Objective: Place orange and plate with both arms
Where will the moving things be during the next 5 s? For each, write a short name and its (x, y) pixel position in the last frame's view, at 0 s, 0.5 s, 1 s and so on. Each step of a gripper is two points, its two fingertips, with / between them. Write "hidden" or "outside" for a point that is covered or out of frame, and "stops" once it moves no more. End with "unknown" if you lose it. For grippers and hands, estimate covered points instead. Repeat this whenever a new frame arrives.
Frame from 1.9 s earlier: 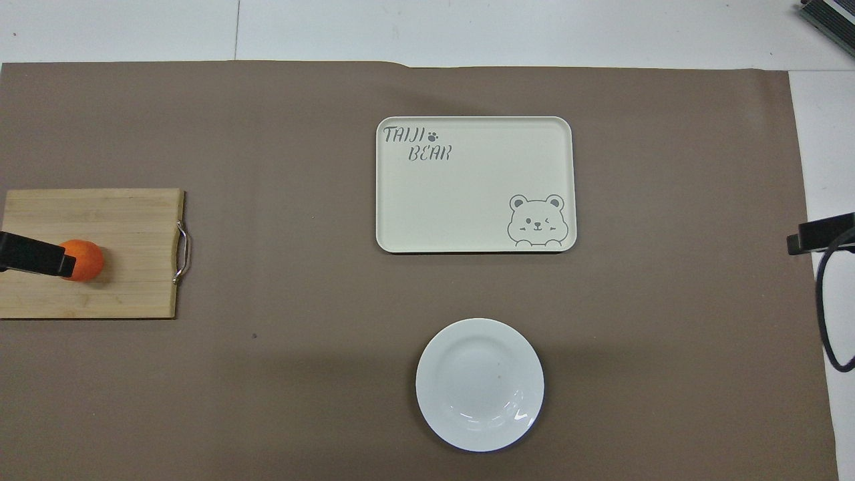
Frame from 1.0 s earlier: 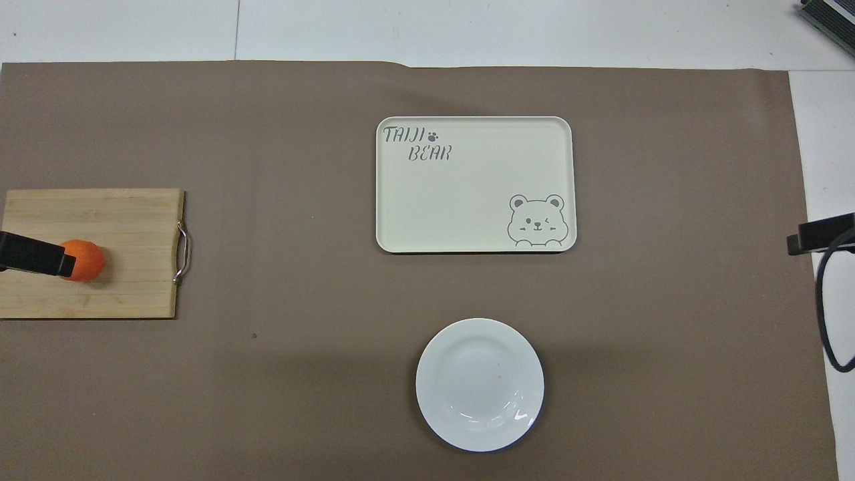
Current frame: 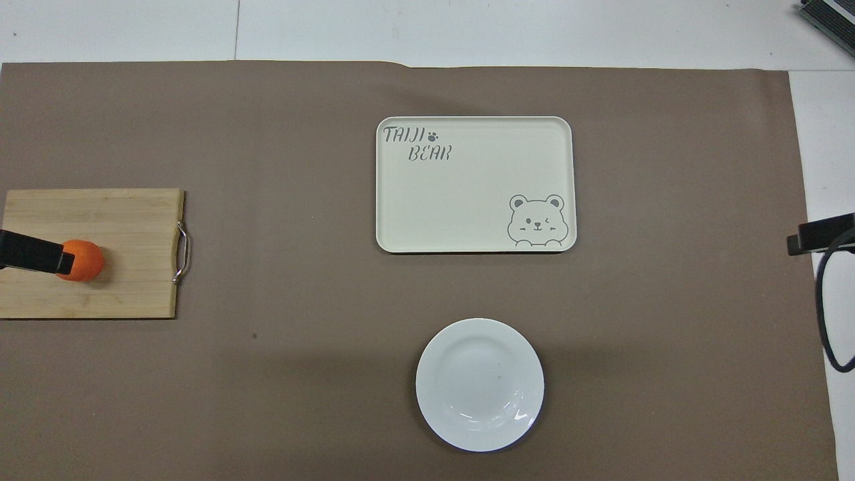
orange: (77, 261) (77, 261) (77, 261) (77, 261) (77, 261) (77, 261) (78, 259) (108, 244) (189, 242) (296, 265) hidden
robot's left gripper: (63, 263)/outside (74, 256)/outside (77, 234)/(8, 231) (68, 235)/(9, 233) (88, 245)/(36, 244) (92, 254)/(42, 253) (92, 259)/(52, 258) (121, 245)/(80, 238) (203, 245)/(164, 231) (320, 267)/(279, 256) (427, 323)/(385, 313)

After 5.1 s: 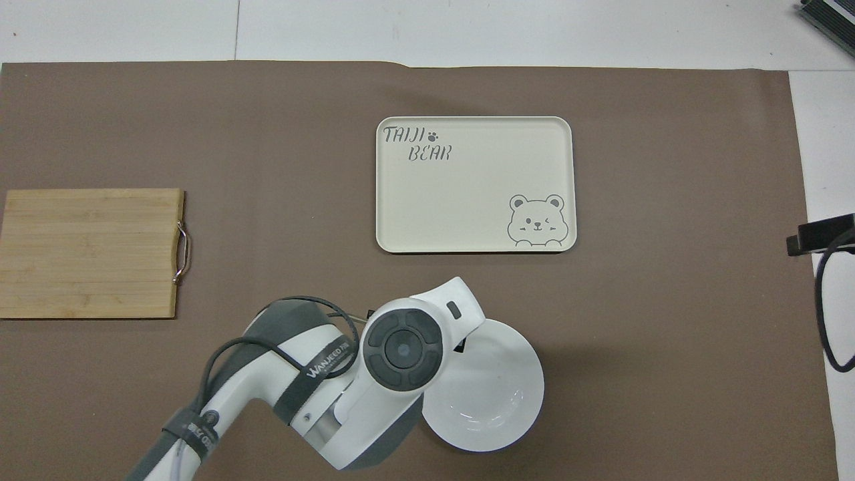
robot's left gripper: (437, 329)/(396, 319) (490, 366)/(449, 355) (499, 387)/(461, 375) (506, 387)/(458, 373) (479, 338)/(426, 331) (383, 274)/(333, 273) (277, 234)/(227, 228) (230, 247)/(174, 237) (173, 253)/(109, 241) (116, 259)/(38, 242) (126, 228)/(52, 213)
robot's right gripper: outside/(795, 247) outside/(795, 247) outside/(795, 247) outside/(795, 247) (850, 258)/(777, 256) (770, 271)/(711, 272) (692, 309)/(649, 310) (630, 334)/(598, 339) (589, 351)/(565, 360) (567, 366)/(550, 378) (560, 375)/(544, 385)

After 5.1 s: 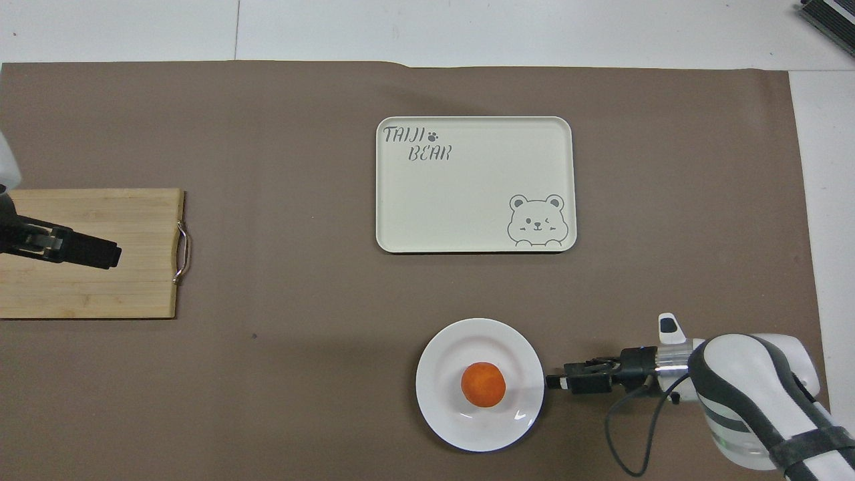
orange: (484, 385) (484, 385) (484, 385) (482, 385) (478, 386) (470, 410) (464, 417) (466, 407) (464, 361) (460, 301) (464, 245)
white round plate: (480, 385) (480, 385) (480, 385) (478, 385) (476, 385) (470, 388) (467, 384) (465, 375) (463, 332) (461, 274) (467, 218)
robot's left gripper: (135, 224)/(62, 209) (136, 240)/(65, 226) (137, 242)/(65, 227) (131, 234)/(58, 219) (130, 233)/(56, 219) (130, 231)/(55, 221) stops
robot's right gripper: (554, 377)/(538, 387) (535, 382)/(517, 391) (532, 385)/(513, 395) (524, 387)/(513, 393) (518, 389)/(516, 390) (516, 390)/(515, 391) (511, 389)/(511, 390) (510, 377)/(510, 377) (508, 343)/(507, 343) (505, 287)/(504, 286) (511, 231)/(510, 230)

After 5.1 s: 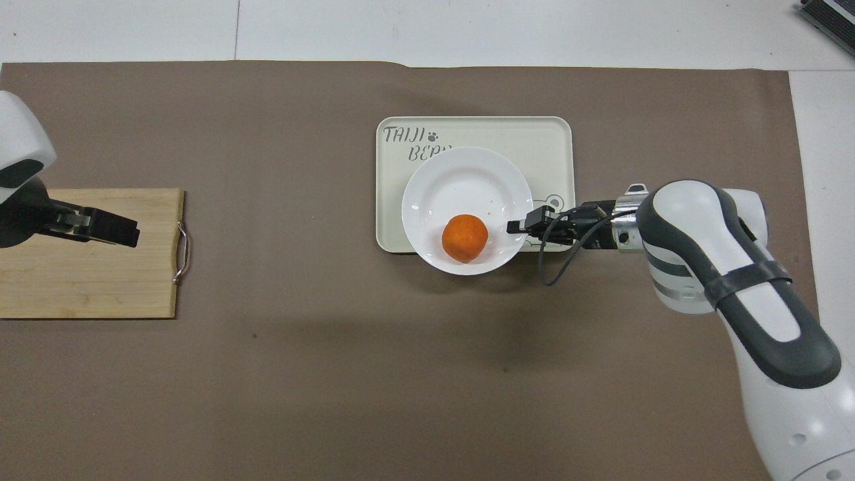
orange: (465, 238) (446, 192) (445, 167) (449, 156) (448, 160) stops
white round plate: (468, 211) (468, 178) (470, 170) (472, 172) (471, 175) stops
robot's right gripper: (510, 223)/(509, 223) (507, 192)/(506, 191) (510, 188)/(510, 187) (511, 189)/(510, 189) (510, 193)/(509, 193) (510, 200)/(507, 198) (524, 208)/(504, 193) (550, 202)/(522, 189) (580, 196)/(545, 190) (628, 201)/(583, 201) (702, 231)/(651, 233)

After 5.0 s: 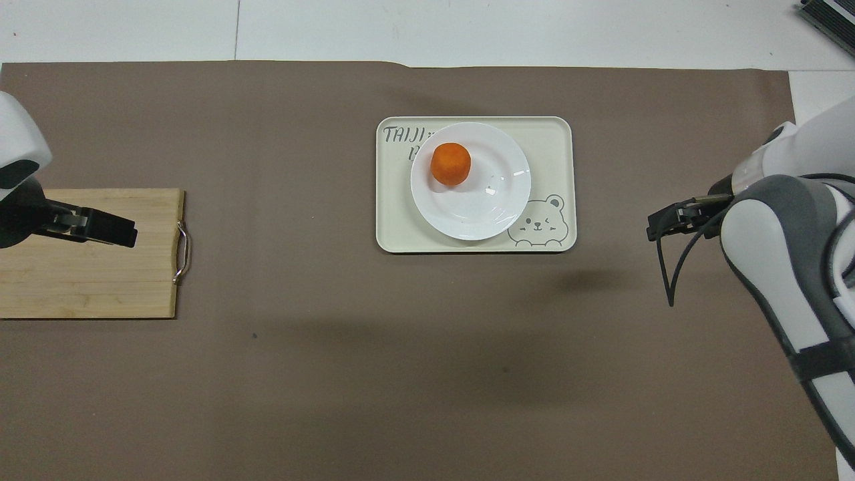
robot's right gripper: (701, 231)/(650, 233) (750, 248)/(697, 248) (822, 244)/(759, 247) outside/(795, 246) outside/(818, 261) outside/(812, 252) outside/(812, 252) outside/(811, 252) outside/(806, 251) stops

